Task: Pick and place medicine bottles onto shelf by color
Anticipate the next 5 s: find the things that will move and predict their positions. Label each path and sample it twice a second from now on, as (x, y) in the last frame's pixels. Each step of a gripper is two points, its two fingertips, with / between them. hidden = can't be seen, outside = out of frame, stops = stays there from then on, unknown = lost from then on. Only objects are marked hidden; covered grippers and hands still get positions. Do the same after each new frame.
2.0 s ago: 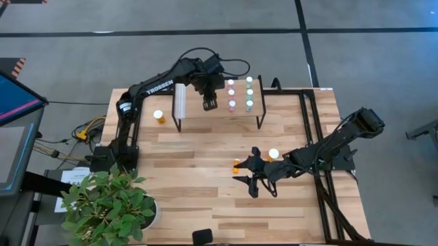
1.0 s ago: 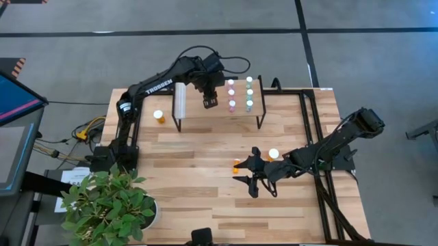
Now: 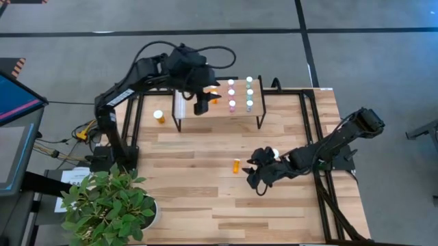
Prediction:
robot's left gripper: (219, 85)/(220, 96) (208, 100)/(209, 108) (186, 129)/(185, 136) (186, 149)/(184, 156) (186, 147)/(184, 155) (187, 143)/(186, 151) stops
robot's right gripper: (242, 169)/(247, 161) (245, 167)/(251, 160) (229, 171)/(234, 165) (231, 165)/(237, 161) (236, 163)/(242, 160) (234, 169)/(240, 166) (232, 170)/(238, 165) (233, 169)/(238, 162) (239, 168)/(244, 161) (237, 169)/(241, 163) (254, 164)/(258, 160)

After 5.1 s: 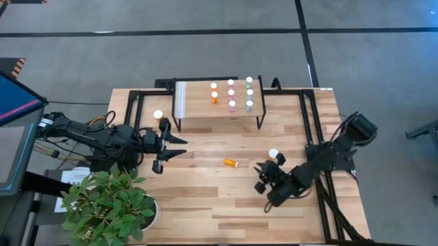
robot's left gripper: (188, 143)/(187, 150) (188, 142)/(187, 149) (195, 145)/(194, 152) (197, 144)/(196, 151) (197, 144)/(196, 151) (197, 144)/(196, 151) (197, 144)/(196, 151) (197, 144)/(196, 151) (198, 150)/(198, 157) (217, 159)/(215, 170) (224, 166)/(221, 176)
robot's right gripper: (253, 166)/(256, 162) (246, 169)/(248, 165) (242, 171)/(243, 167) (243, 170)/(245, 165) (234, 171)/(238, 162) (233, 170)/(237, 160) (231, 168)/(235, 159) (231, 169)/(234, 164) (229, 170)/(231, 165) (232, 175)/(233, 169) (232, 175)/(232, 170)

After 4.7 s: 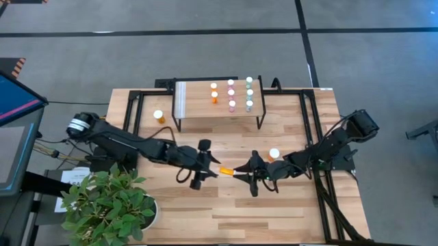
robot's left gripper: (221, 164)/(219, 175) (224, 165)/(222, 175) (223, 169)/(221, 175) (223, 170)/(222, 174) (222, 168)/(221, 172) (222, 166)/(221, 170) (222, 165)/(221, 170) (228, 171)/(227, 176) (231, 169)/(229, 173) stops
robot's right gripper: (232, 175)/(233, 170) (231, 175)/(232, 170) (231, 176)/(232, 170) (231, 175)/(232, 170) (230, 175)/(231, 169) (230, 175)/(230, 168) (232, 176)/(232, 170) (249, 178)/(250, 170) (237, 175)/(238, 167) (235, 175)/(238, 164) (230, 173)/(232, 159)

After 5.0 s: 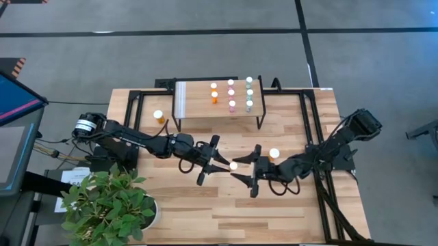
robot's left gripper: (232, 167)/(230, 171) (232, 167)/(230, 171) (231, 167)/(230, 171) (231, 167)/(229, 172) (228, 160)/(225, 169) (232, 154)/(230, 168) (237, 155)/(235, 170) (236, 160)/(234, 170) (236, 164)/(234, 170) stops

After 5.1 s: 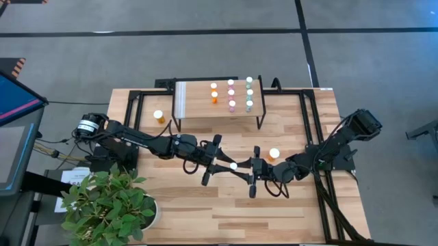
small orange medicine bottle: (233, 167) (229, 145) (221, 124) (215, 111) (214, 108) stops
robot's left gripper: (235, 165)/(234, 170) (233, 155)/(233, 161) (222, 117)/(224, 122) (213, 104)/(216, 107) (214, 103)/(218, 107) (213, 101)/(216, 104) (213, 101)/(217, 105) (211, 99)/(216, 105) (201, 102)/(205, 109) (160, 105)/(166, 112) (153, 111)/(159, 116)
robot's right gripper: (230, 171)/(231, 164) (234, 175)/(236, 160) (242, 173)/(245, 159) stops

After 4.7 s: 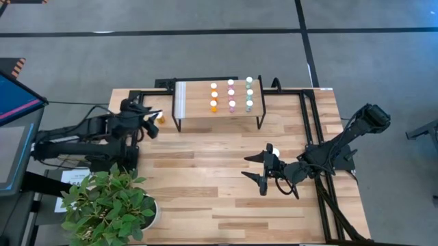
robot's left gripper: (152, 108)/(158, 113) (151, 112)/(157, 115) (153, 112)/(159, 116) (148, 103)/(153, 111) (151, 108)/(154, 119) (153, 106)/(158, 117) (155, 107)/(160, 118) (156, 108)/(161, 118) (157, 110)/(160, 116) (152, 98)/(156, 105) (151, 82)/(155, 89)

